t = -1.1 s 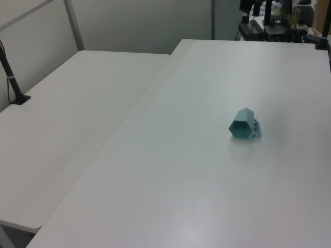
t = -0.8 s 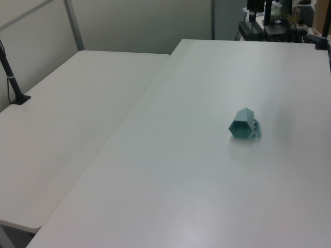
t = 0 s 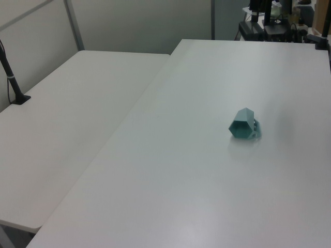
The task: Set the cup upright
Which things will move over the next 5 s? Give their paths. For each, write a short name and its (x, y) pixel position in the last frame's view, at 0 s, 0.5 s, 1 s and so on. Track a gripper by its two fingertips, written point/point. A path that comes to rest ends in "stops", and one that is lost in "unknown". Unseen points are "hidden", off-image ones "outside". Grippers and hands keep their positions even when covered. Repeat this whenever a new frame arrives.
teal hexagonal mug: (244, 124) (244, 124) (244, 124) (244, 124) (244, 124) (244, 124) (244, 124) (244, 124) (244, 124) (242, 123) (235, 118)
black two-finger gripper: (254, 22)/(262, 13) (249, 49)/(255, 37) (245, 91)/(250, 79) (242, 120)/(245, 107) (241, 128)/(244, 114) (240, 130)/(243, 117) (239, 130)/(243, 116) (240, 130)/(243, 116) (241, 127)/(243, 117) (240, 122)/(241, 119) (233, 116)/(234, 113)

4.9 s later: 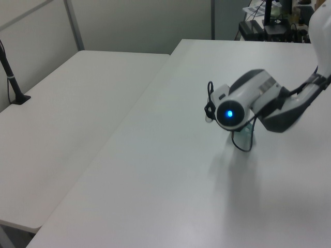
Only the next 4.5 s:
teal hexagonal mug: (238, 122) (229, 105) (229, 81) (240, 84) (240, 92) (240, 97) stops
black two-finger gripper: (236, 120)/(237, 117) (227, 104)/(229, 101) (230, 74)/(233, 72) (242, 76)/(244, 75) (242, 85)/(245, 84) (241, 90)/(245, 88) (238, 92)/(248, 86) (234, 84)/(246, 77) (239, 41)/(251, 33) (255, 27)/(265, 18)

